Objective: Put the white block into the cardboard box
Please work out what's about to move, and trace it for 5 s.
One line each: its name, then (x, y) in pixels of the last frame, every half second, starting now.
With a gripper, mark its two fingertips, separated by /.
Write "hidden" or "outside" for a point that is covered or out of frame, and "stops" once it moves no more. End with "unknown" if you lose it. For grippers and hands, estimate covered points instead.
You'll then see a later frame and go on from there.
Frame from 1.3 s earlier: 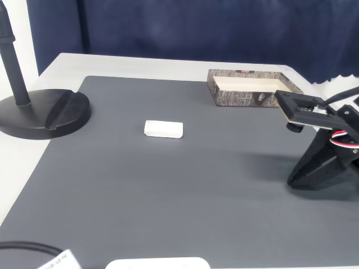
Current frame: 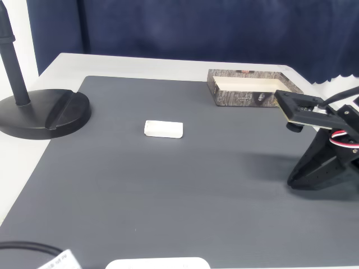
black robot gripper: (292, 187)/(288, 183) (292, 187)/(288, 183) (292, 188)/(288, 183) (289, 183)/(285, 178) (271, 158)/(268, 155) (254, 134)/(251, 131) (211, 117)/(208, 114) (184, 110)/(182, 107) (176, 112)/(174, 109) (171, 115)/(169, 112) (167, 114)/(165, 110)

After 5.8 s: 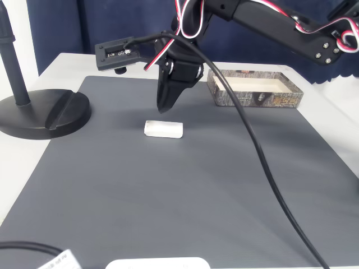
black robot gripper: (160, 113)/(158, 108) (164, 113)/(162, 105) (168, 113)/(166, 102) (172, 113)/(170, 99) (182, 121)/(168, 97) (178, 124)/(169, 101) (174, 127)/(169, 105) (171, 133)/(168, 112) (169, 138)/(166, 116) (168, 140)/(164, 118) (167, 142)/(163, 120)

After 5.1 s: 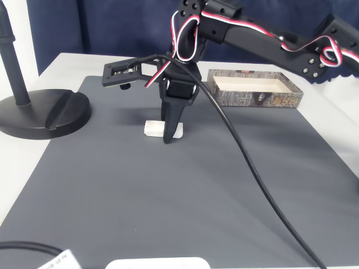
white block: (164, 129) (164, 129) (164, 129) (164, 128) (165, 128) (172, 117) (181, 103) (199, 91) (223, 80) (248, 69) (253, 70)
black robot gripper: (167, 143)/(163, 120) (165, 142)/(162, 121) (163, 141)/(160, 122) (164, 139)/(161, 122) (164, 137)/(161, 122) (171, 125)/(168, 110) (180, 111)/(177, 96) (199, 98)/(195, 85) (223, 86)/(219, 74) (248, 74)/(243, 64) (254, 75)/(248, 64)

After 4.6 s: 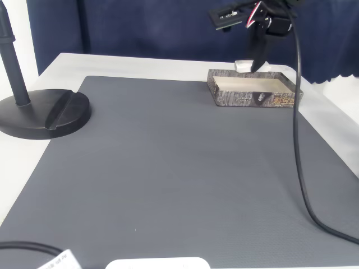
white block: (252, 67) (253, 71) (253, 75) (250, 80) (248, 84) (247, 86) (247, 85) (246, 86) (245, 87) (245, 89) (244, 90)
black robot gripper: (252, 72)/(248, 62) (254, 76)/(249, 65) (255, 80)/(248, 68) (251, 85)/(246, 74) (249, 89)/(244, 78) (248, 91)/(243, 80) (247, 91)/(243, 79) (247, 90)/(242, 78) (247, 85)/(243, 72) (248, 80)/(244, 65) (248, 72)/(244, 58)

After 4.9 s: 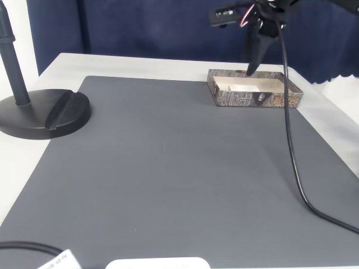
black robot gripper: (248, 76)/(244, 61) (248, 59)/(245, 47) (248, 43)/(245, 34) (260, 79)/(256, 72) (275, 116)/(270, 111) (297, 154)/(292, 149) (294, 173)/(289, 168) (293, 185)/(288, 180) (293, 189)/(288, 183) (294, 194)/(289, 188) (295, 195)/(290, 189)

